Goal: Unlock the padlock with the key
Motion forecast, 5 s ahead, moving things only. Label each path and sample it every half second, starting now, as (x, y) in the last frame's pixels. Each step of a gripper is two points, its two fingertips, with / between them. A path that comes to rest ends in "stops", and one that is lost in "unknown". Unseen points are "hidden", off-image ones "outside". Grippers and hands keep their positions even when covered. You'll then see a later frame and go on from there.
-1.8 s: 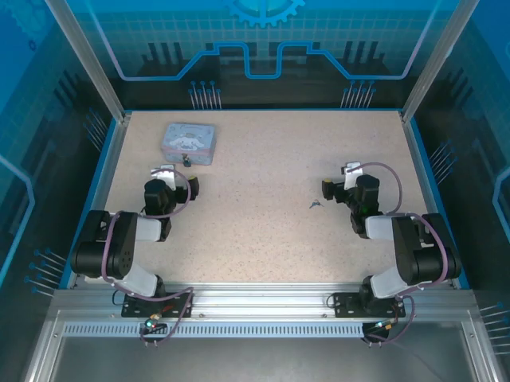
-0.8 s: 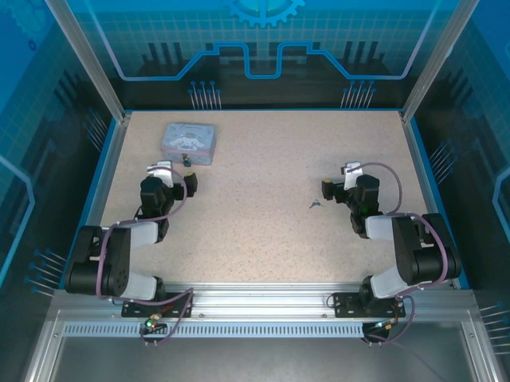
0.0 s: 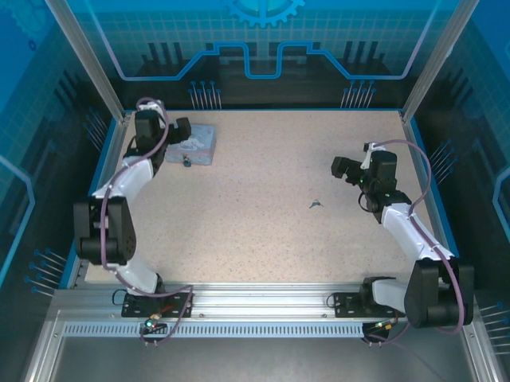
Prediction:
light blue cartoon tin box: (189, 143) (189, 143) (192, 145) (232, 179) (257, 199) (258, 200) (256, 197) (255, 193) stops
small metal padlock: (186, 162) (186, 162) (188, 162) (227, 198) (250, 219) (250, 220) (251, 218) (252, 214) stops
robot's left gripper: (156, 129)/(182, 123) (156, 122)/(179, 114) (172, 132)/(193, 123) (210, 161)/(231, 152) (214, 169)/(235, 158) (216, 177)/(236, 166) (221, 173)/(240, 162) (222, 181)/(240, 169) (230, 182)/(248, 170) (230, 186)/(249, 175) (230, 190)/(249, 179)
robot's right gripper: (338, 161)/(364, 168) (313, 175)/(338, 177) (317, 179)/(342, 182) (307, 188)/(330, 193) (288, 195)/(309, 201) (262, 222)/(283, 228) (249, 220)/(272, 225) (257, 201)/(279, 210) (265, 197)/(288, 205) (271, 197)/(294, 204) (261, 188)/(283, 197)

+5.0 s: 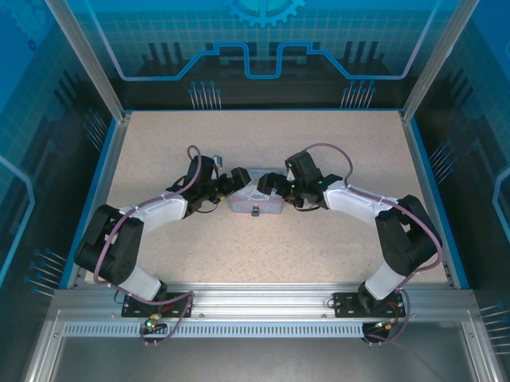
small keys on a ring: hidden (316, 205) (316, 205) (316, 205) (316, 208) (315, 213) (313, 216) (313, 216) (311, 216) (308, 213) (304, 204)
robot's left gripper: (230, 190)/(249, 179) (232, 190)/(250, 178) (219, 180)/(238, 168) (224, 182)/(243, 170) (230, 185)/(249, 174) (233, 185)/(252, 174) (233, 185)/(252, 173) (233, 185)/(252, 173) (233, 185)/(252, 173) (232, 184)/(251, 172) (234, 182)/(251, 169)
robot's right gripper: (261, 188)/(283, 197) (263, 182)/(285, 192) (292, 179)/(315, 185) (298, 193)/(320, 200) (297, 195)/(317, 202) (298, 211)/(319, 217) (303, 212)/(318, 214) (307, 214)/(317, 214) (310, 214)/(313, 214) (309, 213)/(309, 213) (305, 205)/(305, 205)

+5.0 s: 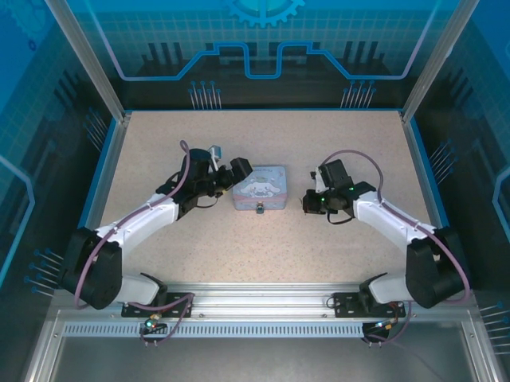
small keys on a ring: (304, 204) (291, 200) (285, 198) (284, 198) (284, 198) (284, 195) (281, 181) (278, 163) (276, 160) stops
robot's left gripper: (233, 182)/(251, 169) (262, 186)/(272, 177) (277, 187)/(282, 182) (281, 189)/(284, 186) (283, 189)/(285, 187) (284, 190)/(285, 190) (282, 180)/(282, 180) (274, 153)/(274, 153) (270, 151)/(270, 151) stops
robot's right gripper: (305, 205)/(305, 205) (292, 197)/(292, 197) (286, 199)/(286, 199) (285, 199)/(285, 199) (285, 199)/(286, 199) (285, 199)/(286, 199) (296, 172)/(313, 181) (292, 152)/(296, 161) (281, 151)/(283, 156) (276, 154)/(277, 157) (273, 156)/(273, 158)

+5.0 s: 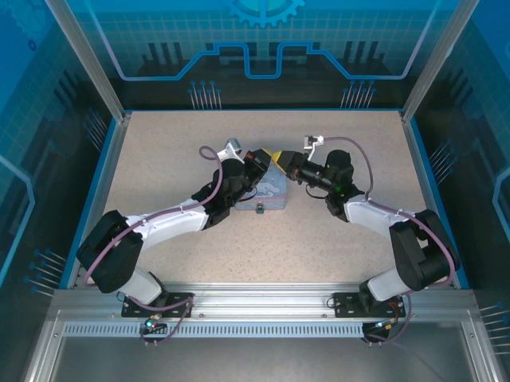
small keys on a ring: (273, 158) (272, 159) (271, 160) (271, 161) (274, 167) (279, 177) (278, 184) stops
robot's left gripper: (268, 153)/(268, 153) (268, 153)/(268, 153) (268, 154)/(268, 154) (267, 155)/(268, 154) (227, 146)/(244, 133) (214, 155)/(242, 153) (232, 209)/(255, 213) (245, 216)/(266, 221) (252, 210)/(273, 217) (257, 207)/(277, 214) (261, 205)/(281, 211)
robot's right gripper: (273, 156)/(273, 158) (272, 157)/(273, 159) (273, 160)/(273, 161) (273, 162)/(273, 162) (278, 168)/(278, 168) (282, 179)/(282, 179) (280, 187)/(280, 187) stops

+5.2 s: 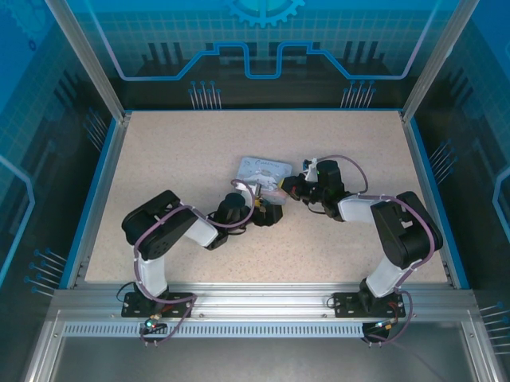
small keys on a ring: (276, 185) (274, 183) (274, 183) (274, 183) (274, 183) (274, 183) (274, 183) (277, 180) (283, 177) (283, 190) (284, 203)
robot's left gripper: (263, 203)/(282, 208) (261, 203)/(275, 203) (261, 203)/(271, 200) (260, 202)/(268, 200) (260, 202)/(266, 200) (260, 202)/(267, 200) (260, 202)/(264, 201) (262, 204)/(264, 203) (264, 211)/(266, 211) (271, 207)/(272, 206) (270, 202)/(271, 200)
robot's right gripper: (279, 185)/(279, 185) (278, 184)/(278, 184) (278, 184)/(278, 184) (278, 184)/(278, 184) (278, 184)/(278, 184) (278, 184)/(278, 184) (277, 184)/(277, 184) (278, 184)/(278, 184) (290, 181)/(290, 181) (295, 210)/(295, 210) (288, 210)/(288, 210)

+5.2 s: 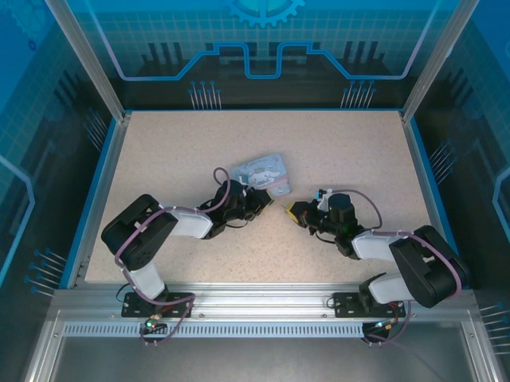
small metal padlock: (269, 200) (268, 197) (267, 195) (267, 194) (267, 192) (268, 190) (268, 189) stops
small keys on a ring: (284, 208) (281, 205) (278, 202) (276, 198) (274, 195) (274, 194) stops
robot's left gripper: (270, 200)/(271, 198) (268, 195)/(269, 194) (268, 194)/(269, 192) (268, 193)/(269, 191) (268, 192)/(269, 190) (268, 189)/(269, 187) (268, 186)/(269, 184) stops
robot's right gripper: (287, 208)/(287, 208) (287, 204)/(287, 204) (282, 203)/(282, 203) (280, 200)/(280, 200) (277, 196)/(277, 196) stops

